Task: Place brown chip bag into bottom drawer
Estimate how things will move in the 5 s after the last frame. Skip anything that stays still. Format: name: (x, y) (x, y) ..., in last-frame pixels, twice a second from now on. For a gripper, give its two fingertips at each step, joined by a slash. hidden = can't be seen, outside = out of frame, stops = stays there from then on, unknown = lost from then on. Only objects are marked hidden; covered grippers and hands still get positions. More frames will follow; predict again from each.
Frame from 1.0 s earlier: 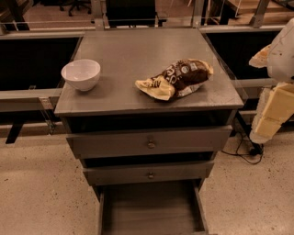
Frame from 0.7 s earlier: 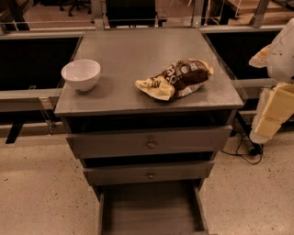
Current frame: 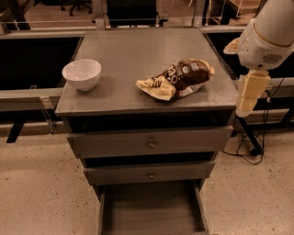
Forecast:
brown chip bag: (176, 80) (176, 80) (176, 80) (176, 80) (176, 80) (175, 81) (172, 83) (180, 102) (188, 121) (188, 125) (187, 129)
robot gripper: (225, 51)/(242, 115) (209, 45)/(229, 107) (199, 45)/(225, 106) (175, 48)/(199, 101) (164, 60)/(183, 98) (162, 73)/(172, 93) (162, 76)/(167, 84) (175, 97)/(180, 105) (188, 117)/(193, 126) (185, 126)/(191, 135) (182, 135)/(188, 143)

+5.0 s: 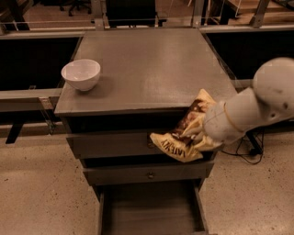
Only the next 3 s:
brown chip bag: (187, 129) (190, 181) (191, 204) (190, 212) (186, 213) (179, 209) (173, 206)
robot gripper: (182, 135)/(188, 143) (184, 165)/(187, 173) (184, 183)/(186, 191) (184, 195)/(186, 202) (180, 198)/(183, 205) (174, 197)/(177, 204) (169, 196)/(171, 202)

